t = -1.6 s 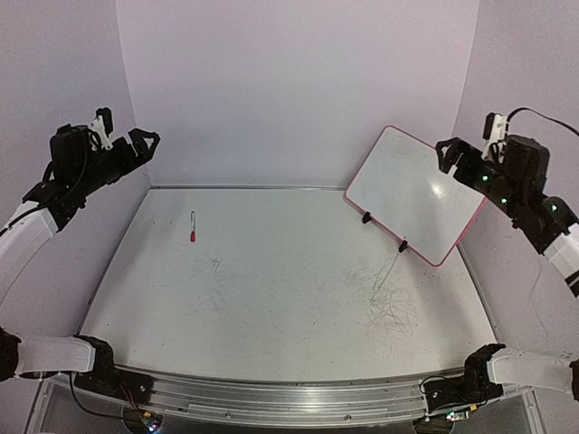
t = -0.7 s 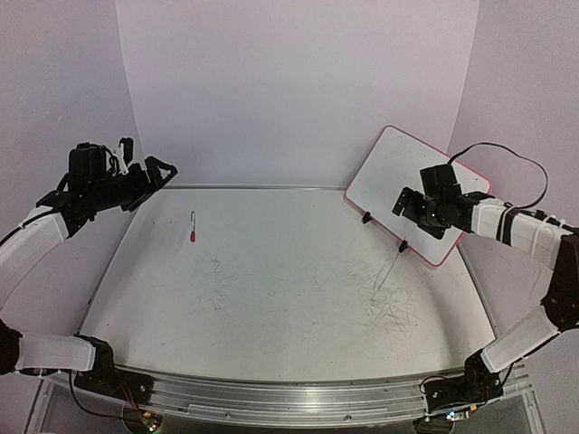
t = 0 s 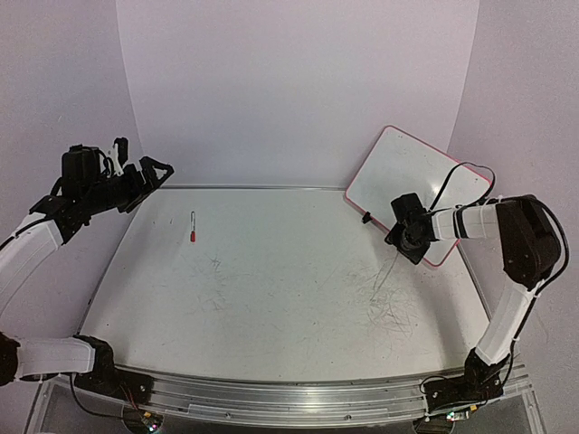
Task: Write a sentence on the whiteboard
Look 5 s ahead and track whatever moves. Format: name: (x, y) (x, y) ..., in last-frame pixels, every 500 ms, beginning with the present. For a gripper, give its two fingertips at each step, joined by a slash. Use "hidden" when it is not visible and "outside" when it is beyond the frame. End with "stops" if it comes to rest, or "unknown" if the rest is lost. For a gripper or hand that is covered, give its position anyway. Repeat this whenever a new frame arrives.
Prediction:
red-framed whiteboard: (416, 194) (416, 194) (416, 194) (416, 194) (414, 194) (385, 202) (338, 221) (338, 225) stops
left gripper: (172, 169)/(147, 158) (171, 170)/(146, 159) (169, 170)/(144, 160) (168, 171)/(143, 161) (169, 173)/(144, 162) (172, 179)/(149, 167) (177, 190)/(156, 176) (182, 198)/(162, 183) (190, 211)/(174, 195) (199, 226)/(190, 212) (198, 232)/(187, 231)
right gripper: (386, 241)/(397, 230) (386, 241)/(394, 232) (386, 241)/(392, 234) (385, 241)/(390, 237) (385, 245)/(390, 240) (376, 265)/(379, 259) (363, 290)/(364, 281) (366, 293)/(367, 283) (363, 290)/(367, 278) (349, 276)/(358, 267) (350, 269)/(361, 260)

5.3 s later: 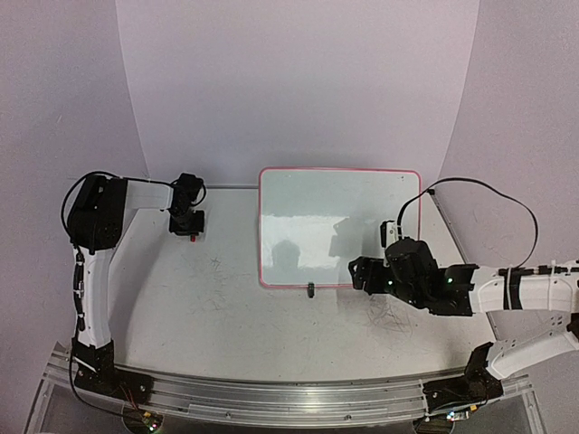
white marker pen: (193, 224) (181, 217) (210, 190) (271, 246) (297, 265) (298, 268) (297, 270) (296, 265) (313, 252) (358, 218) (389, 193)
red marker cap: (193, 237) (178, 232) (198, 214) (248, 266) (268, 285) (269, 287) (269, 289) (268, 282) (256, 273) hidden hidden
left gripper: (196, 231)/(190, 231) (182, 227)/(176, 226) (205, 204)/(203, 200) (260, 258)/(260, 253) (281, 277)/(281, 272) (282, 279)/(282, 275) (283, 282)/(283, 277) (280, 286)/(281, 281) (265, 282)/(266, 275) (225, 276)/(224, 271) (205, 284)/(202, 281)
right gripper: (349, 267)/(361, 258) (344, 242)/(358, 234) (307, 210)/(331, 196) (296, 236)/(307, 230) (294, 259)/(299, 256) (292, 268)/(294, 264) (290, 273)/(289, 268) (290, 269)/(289, 264) (311, 254)/(309, 249) (357, 220)/(356, 215) (386, 195)/(387, 190)

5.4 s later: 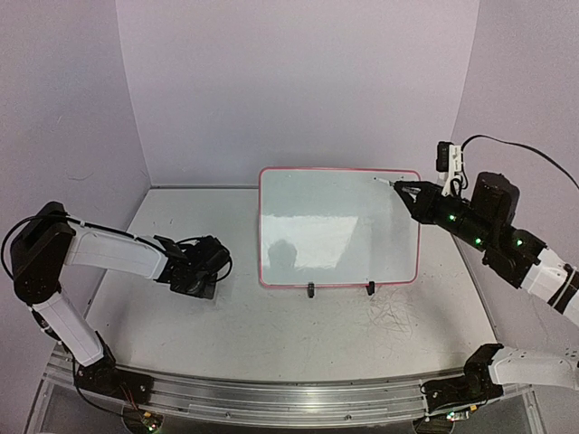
white marker pen: (396, 185) (399, 193) (402, 200) (401, 206) (351, 205) (315, 201) (307, 193) (298, 191) stops
left gripper: (211, 297)/(207, 294) (215, 270)/(211, 262) (220, 244)/(214, 230) (224, 221)/(218, 203) (238, 204)/(227, 187) (251, 192)/(233, 176) (260, 192)/(244, 181) (263, 195)/(261, 191) (261, 200)/(257, 194) (261, 202)/(257, 197) (264, 201)/(262, 198)
right gripper: (394, 187)/(396, 183) (398, 195)/(399, 190) (401, 203)/(402, 198) (400, 209)/(401, 203) (349, 207)/(350, 202) (311, 203)/(313, 197) (302, 194)/(304, 188) (294, 191)/(296, 186) stops

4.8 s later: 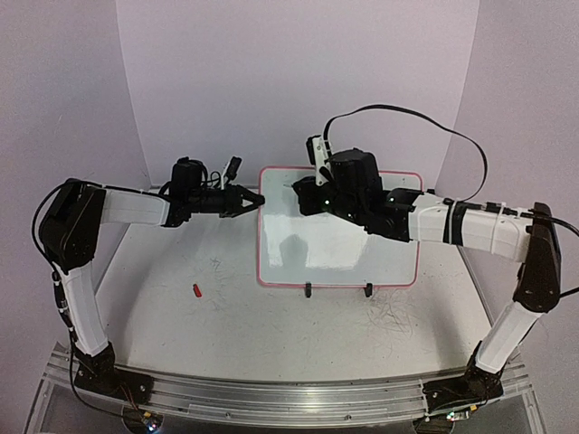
white marker pen: (298, 188) (299, 190) (299, 192) (299, 194) (297, 194) (287, 190) stops
left gripper: (264, 201)/(262, 197) (262, 203)/(261, 199) (262, 207)/(260, 204) (261, 212)/(260, 209) (261, 215)/(261, 211) (261, 219)/(261, 215) stops
right gripper: (293, 188)/(295, 184) (295, 190)/(297, 185) (295, 192)/(297, 188) (294, 194)/(297, 190) (292, 195)/(295, 190) (282, 191)/(285, 187) stops

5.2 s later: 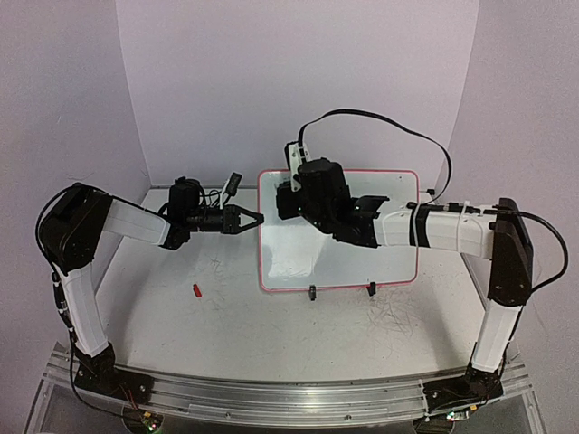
white marker pen: (281, 192) (278, 193) (276, 197) (275, 199) (278, 204) (282, 207) (283, 209) (280, 209) (273, 206) (285, 198) (287, 195)
right gripper: (277, 191)/(280, 186) (273, 193)/(277, 188) (271, 196)/(275, 191) (271, 198)/(274, 194) (274, 203)/(277, 198) (278, 206)/(282, 201) (278, 208)/(282, 204) (275, 208)/(279, 204) (269, 206)/(272, 201) (281, 197)/(285, 193) (283, 194)/(287, 189)

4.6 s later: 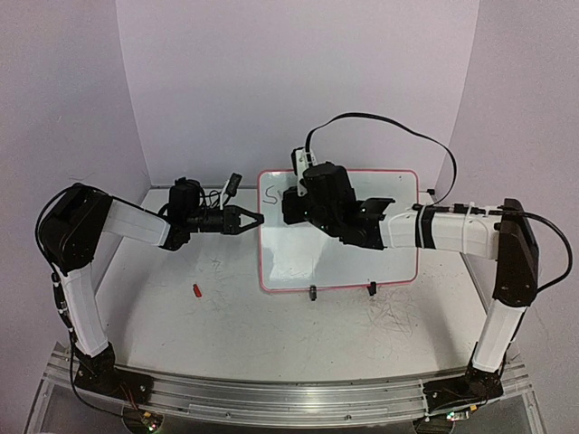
white marker pen: (287, 196) (287, 195) (288, 195) (289, 200) (289, 205) (291, 208) (292, 196) (289, 197) (292, 196) (296, 195) (299, 194)
right gripper: (283, 195)/(287, 191) (283, 194)/(287, 189) (283, 194)/(287, 190) (284, 199)/(288, 195) (285, 205)/(288, 200) (286, 208)/(290, 203) (288, 196)/(291, 192) (285, 196)/(288, 192) (288, 195)/(291, 191) (291, 194)/(295, 190) (295, 193)/(299, 189)

